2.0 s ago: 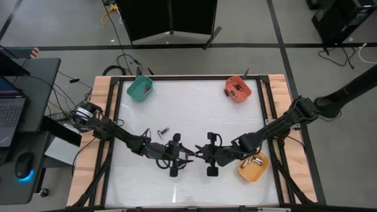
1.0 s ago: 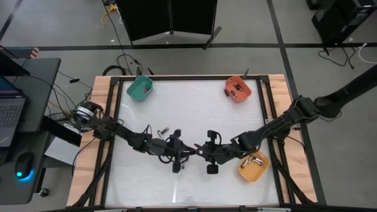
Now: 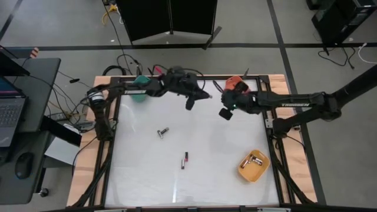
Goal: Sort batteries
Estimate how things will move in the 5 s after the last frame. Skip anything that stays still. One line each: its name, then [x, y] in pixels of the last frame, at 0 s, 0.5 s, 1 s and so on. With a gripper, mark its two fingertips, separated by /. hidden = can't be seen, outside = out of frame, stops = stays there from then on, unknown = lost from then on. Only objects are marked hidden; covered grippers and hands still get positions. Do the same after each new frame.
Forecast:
black and copper battery: [210, 97] [210, 85] [211, 83] hidden hidden hidden hidden hidden hidden hidden hidden
robot's left gripper: [207, 95]/[207, 97] [209, 84]/[209, 85] [209, 82]/[209, 83] [209, 83]/[209, 84] [209, 82]/[209, 84] [208, 77]/[208, 82] [207, 74]/[208, 79] [206, 74]/[207, 80] [206, 74]/[206, 80] [203, 75]/[203, 80] [189, 79]/[190, 84]
robot's right gripper: [223, 99]/[226, 95] [215, 93]/[217, 87] [210, 86]/[213, 80] [210, 84]/[211, 81] [210, 83]/[211, 81] [217, 80]/[218, 78] [233, 87]/[235, 85] [236, 92]/[237, 91] [234, 94]/[238, 92] [222, 94]/[226, 91] [220, 95]/[224, 93]

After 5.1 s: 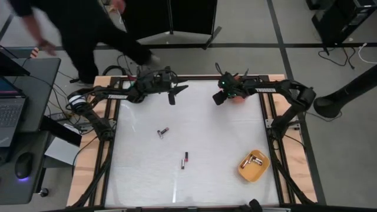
red and black battery: hidden hidden hidden [196, 94] [193, 95] [193, 96] [193, 98] [193, 98] [193, 97] [186, 86] hidden
robot's left gripper: [187, 80]/[188, 85] [186, 81]/[187, 86] [186, 82]/[187, 87] [189, 86]/[189, 92] [191, 94]/[191, 100] [192, 93]/[192, 102] [196, 95]/[195, 104] [196, 97]/[196, 99] [196, 97]/[195, 99] [189, 86]/[189, 88] [164, 79]/[165, 81]
robot's right gripper: [220, 96]/[224, 93] [221, 97]/[225, 95] [216, 98]/[217, 97] [198, 97]/[199, 96] [195, 98]/[195, 96] [194, 98]/[195, 96] [193, 100]/[194, 98] [193, 100]/[194, 98] [193, 100]/[194, 97] [194, 96]/[199, 88] [198, 97]/[202, 89]

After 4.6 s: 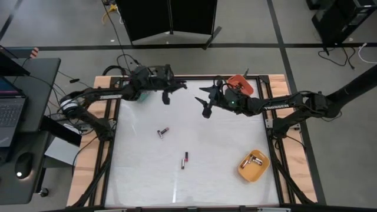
red and black battery: [185, 84] hidden hidden hidden hidden hidden [138, 87] stops
robot's left gripper: [186, 82]/[186, 84] [158, 79]/[159, 80] [143, 84]/[144, 85] [141, 88]/[142, 89] [141, 85]/[144, 88] [156, 82]/[156, 82] [164, 98]/[164, 98] [166, 103]/[166, 103] stops
robot's right gripper: [195, 97]/[199, 88] [199, 97]/[202, 90] [200, 100]/[204, 93] [200, 100]/[204, 93] [200, 100]/[204, 93] [199, 104]/[201, 100] [183, 117]/[183, 116] [170, 131]/[169, 127] [165, 136]/[163, 128] [167, 133]/[166, 131] [183, 116]/[183, 114]

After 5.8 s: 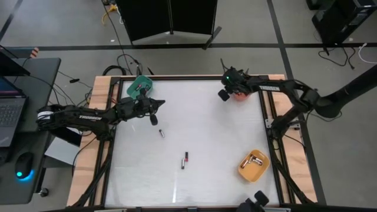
robot's left gripper: [165, 101]/[166, 101] [165, 102]/[166, 102] [165, 102]/[166, 102] [165, 102]/[166, 102] [166, 102]/[166, 103] [169, 115]/[169, 116] [172, 152]/[172, 152] [180, 167]/[178, 171] [185, 166]/[180, 169] [184, 164]/[179, 166] [184, 162]/[179, 165]
robot's right gripper: [227, 87]/[228, 86] [229, 87]/[231, 86] [237, 87]/[239, 86] [236, 88]/[239, 87] [237, 83]/[239, 82] [213, 118]/[213, 117] [207, 136]/[207, 135] [206, 142]/[206, 141] stops

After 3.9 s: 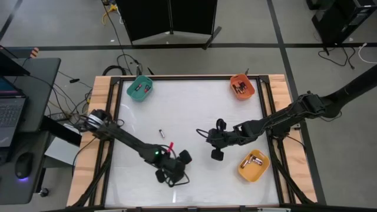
silver and black battery: hidden hidden hidden hidden hidden hidden [189, 145] [190, 137] [193, 136] stops
robot's left gripper: [184, 168]/[179, 171] [184, 163]/[179, 166] [185, 162]/[180, 165] [180, 160]/[176, 163] [176, 162]/[175, 164] [189, 162]/[189, 164] [188, 143]/[187, 145] [191, 136]/[191, 138] [195, 136]/[195, 137] stops
robot's right gripper: [207, 142]/[207, 141] [207, 142]/[207, 141] [207, 142]/[208, 141] [208, 142]/[208, 141] [208, 143]/[208, 141] [206, 147]/[206, 145] [197, 140]/[198, 137] [193, 141]/[194, 133] [192, 140]/[193, 133] [192, 136]/[192, 133] [199, 134]/[199, 132]

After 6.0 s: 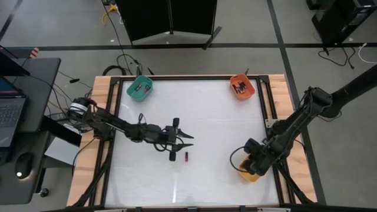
robot's left gripper: [194, 138]/[194, 144] [188, 139]/[187, 145] [180, 142]/[180, 148] [176, 150]/[175, 152] [183, 152]/[179, 156] [188, 151]/[182, 156] [186, 153]/[182, 156] [184, 157]/[182, 159] [186, 152]/[185, 153] [173, 123]/[173, 124] [147, 96]/[148, 97]
robot's right gripper: [251, 159]/[252, 157] [252, 161]/[253, 159] [254, 163]/[257, 160] [251, 161]/[255, 155] [248, 160]/[252, 153] [248, 160]/[251, 153] [247, 159]/[251, 152] [247, 159]/[251, 152] [247, 158]/[251, 152] [246, 157]/[250, 150] [243, 153]/[246, 147]

